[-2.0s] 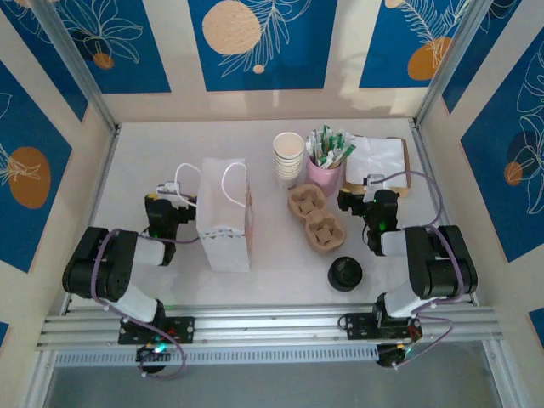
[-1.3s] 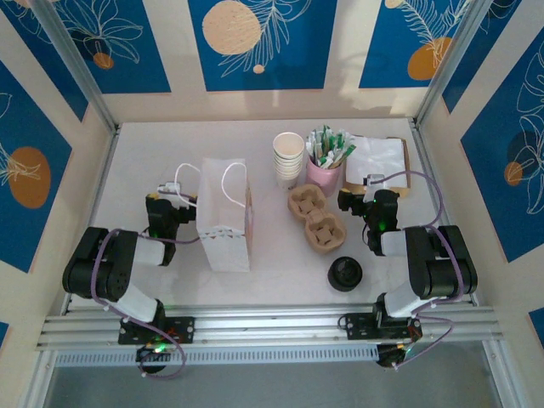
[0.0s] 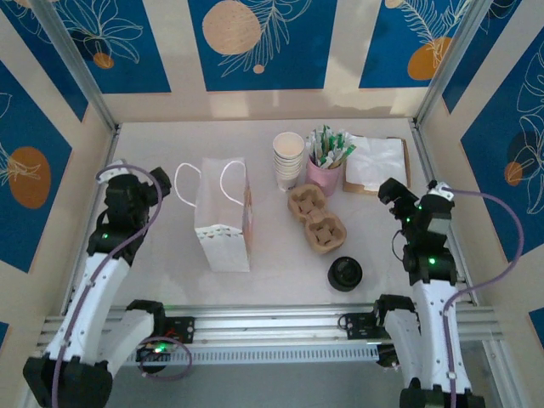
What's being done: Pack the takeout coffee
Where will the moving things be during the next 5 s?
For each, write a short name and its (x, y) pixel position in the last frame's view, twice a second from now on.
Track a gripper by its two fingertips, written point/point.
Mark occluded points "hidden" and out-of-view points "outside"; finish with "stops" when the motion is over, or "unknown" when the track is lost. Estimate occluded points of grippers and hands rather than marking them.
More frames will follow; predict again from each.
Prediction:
paper cup: (288, 149) (288, 149) (288, 149) (288, 149) (288, 149) (288, 149) (288, 149) (288, 148) (286, 141) (285, 131) (284, 159)
robot's left gripper: (126, 190)/(156, 172) (139, 196)/(166, 188) (141, 200)/(165, 193) (146, 200)/(169, 194) (150, 201)/(173, 194) stops
robot's right gripper: (391, 182)/(416, 202) (349, 156)/(369, 159) (271, 149)/(287, 140) (274, 147)/(284, 140) (269, 153)/(278, 148) (270, 152)/(278, 146) (271, 153)/(277, 148) (274, 149)/(275, 148) (275, 141)/(275, 141) (268, 124)/(268, 124) (267, 159)/(268, 158)

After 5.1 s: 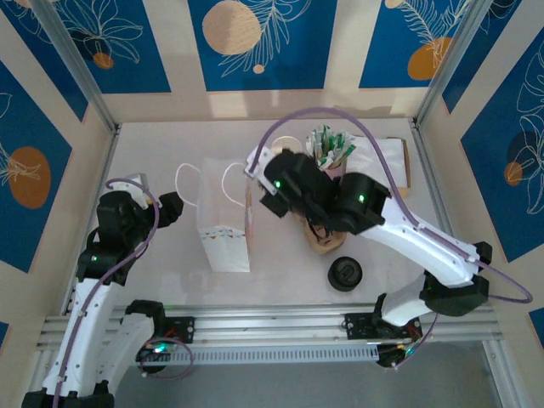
paper cup: (284, 164) (290, 213) (292, 245) (289, 249) (290, 251) (291, 252) hidden (292, 253) stops
robot's right gripper: (268, 178)/(268, 177) (278, 233)/(278, 233) (279, 249)/(280, 249) (276, 250)/(277, 250) (276, 254)/(277, 252) (272, 255)/(278, 250) (280, 244)/(291, 237) (324, 242)/(344, 242) (343, 261)/(369, 274) (339, 262)/(365, 279) (338, 263)/(362, 280)

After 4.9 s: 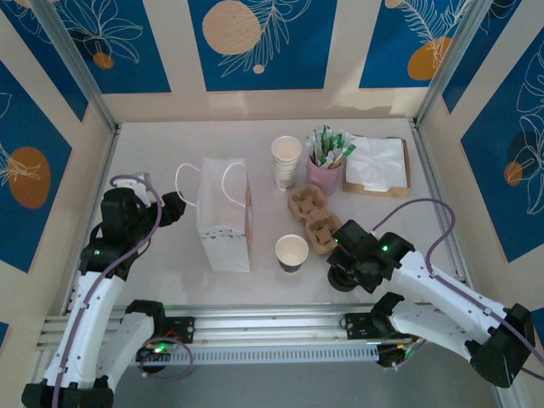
black cup lid: (346, 271) (346, 271) (346, 271) (346, 271) (346, 271) (346, 267) (343, 257) (318, 246) (301, 249) (296, 250) (293, 249)
robot's right gripper: (337, 262)/(362, 279) (337, 262)/(360, 279) (337, 261)/(360, 278) (337, 263)/(360, 279) (338, 264)/(359, 278) (339, 264)/(360, 277) (335, 252)/(358, 261) (309, 242)/(332, 240) (289, 252)/(312, 244) (286, 251)/(308, 242) (284, 252)/(306, 243)

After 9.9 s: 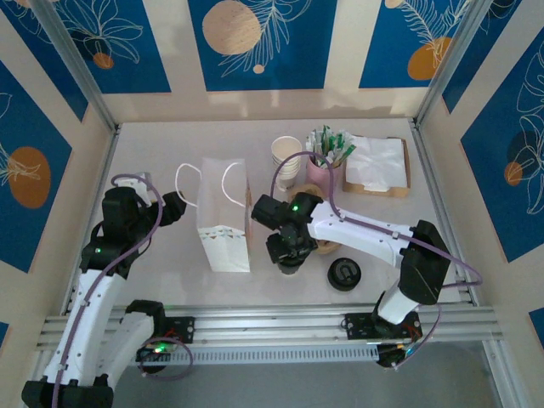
robot's right gripper: (281, 255)/(303, 247) (283, 255)/(304, 247) (285, 254)/(305, 247) (289, 255)/(309, 246) (289, 256)/(312, 245) (288, 258)/(313, 246) (289, 258)/(312, 247) (288, 260)/(312, 250) (283, 259)/(314, 249) (284, 258)/(312, 248) (290, 250)/(303, 223)

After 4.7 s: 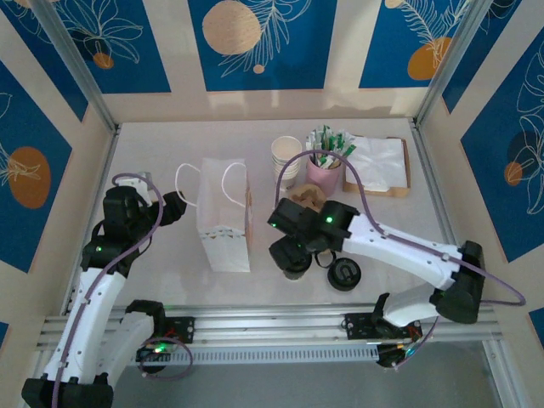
robot's right gripper: (282, 254)/(311, 235) (293, 254)/(299, 226) (296, 272)/(293, 237) (294, 269)/(292, 238) (297, 267)/(294, 242) (296, 267)/(293, 243) (296, 267)/(292, 243) (296, 267)/(292, 245) (296, 268)/(292, 245) (299, 267)/(296, 243) (304, 270)/(301, 242)

